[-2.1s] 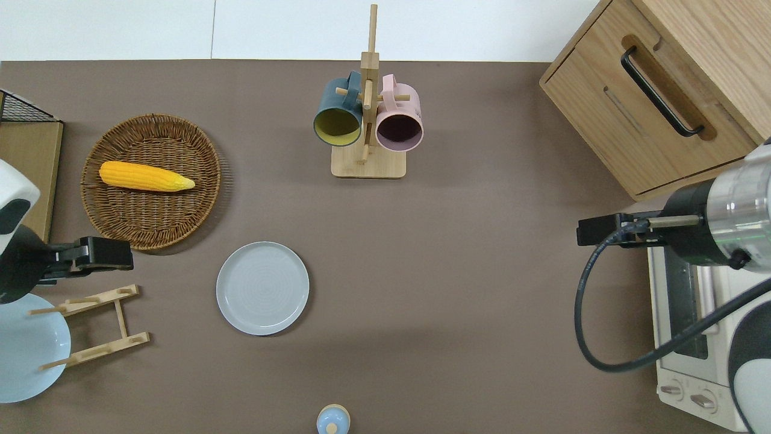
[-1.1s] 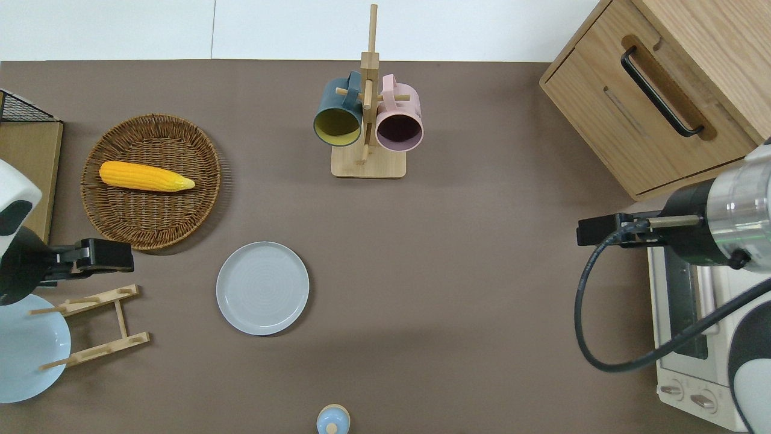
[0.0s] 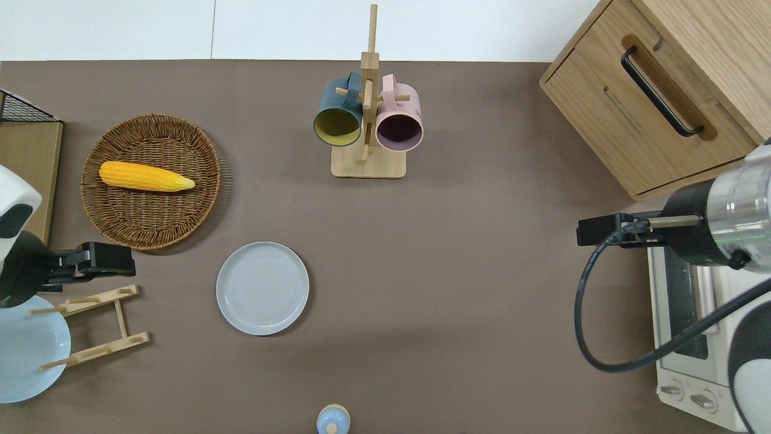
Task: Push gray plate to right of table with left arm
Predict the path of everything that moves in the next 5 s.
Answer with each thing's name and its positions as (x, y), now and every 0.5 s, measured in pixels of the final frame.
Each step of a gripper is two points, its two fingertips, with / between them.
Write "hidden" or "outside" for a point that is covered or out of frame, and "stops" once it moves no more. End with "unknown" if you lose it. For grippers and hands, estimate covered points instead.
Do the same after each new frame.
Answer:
gray plate: (263, 288) (263, 288) (263, 288) (263, 288) (263, 288) (263, 288) (263, 288) (263, 288) (263, 288) (272, 287) (304, 292)
left gripper: (134, 256)/(134, 266) (136, 253)/(136, 264) (171, 258)/(171, 268) (188, 258)/(188, 268) (206, 264)/(206, 273) (223, 273)/(223, 281) (241, 282)/(241, 289) (236, 285)/(236, 292) (234, 285)/(234, 292) (244, 285)/(245, 292) (278, 289)/(279, 297)

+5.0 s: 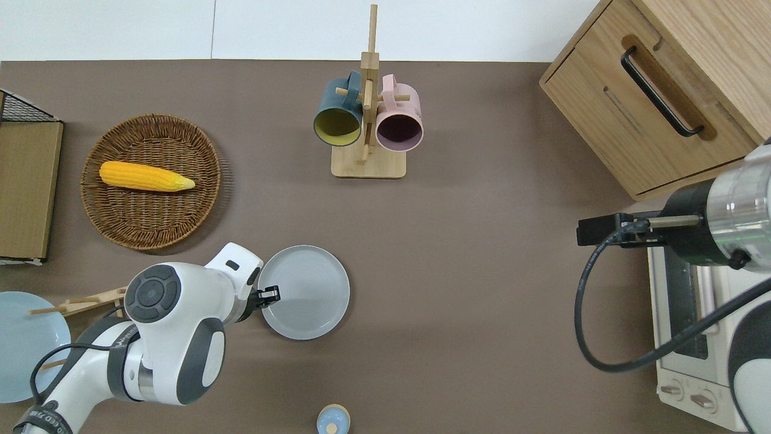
gray plate: (304, 292) (334, 293) (365, 294) (394, 295) (420, 296) (446, 296) stops
left gripper: (278, 289)/(279, 297) (311, 294)/(312, 300) (343, 298)/(345, 304) (374, 302)/(376, 308) (402, 303)/(404, 309) (430, 303)/(432, 309) (433, 299)/(435, 305) (417, 289)/(419, 297) (341, 264)/(342, 271) (293, 248)/(294, 257) (227, 229)/(227, 239)

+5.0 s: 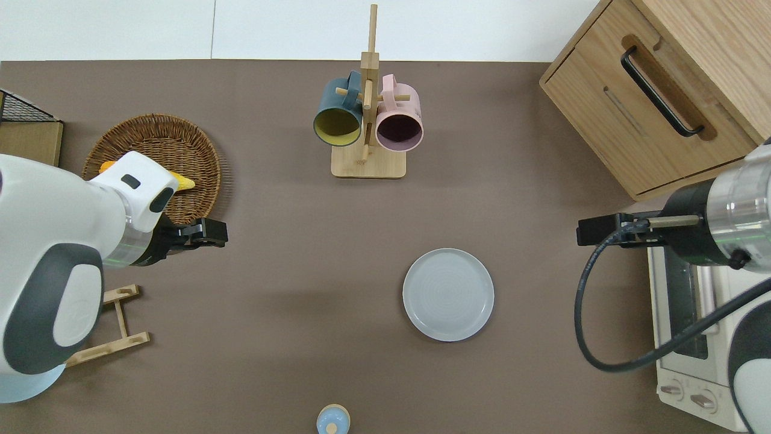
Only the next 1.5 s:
left gripper: (227, 229)/(227, 239) (205, 230)/(205, 239) (160, 238)/(160, 248) (131, 247)/(131, 258)

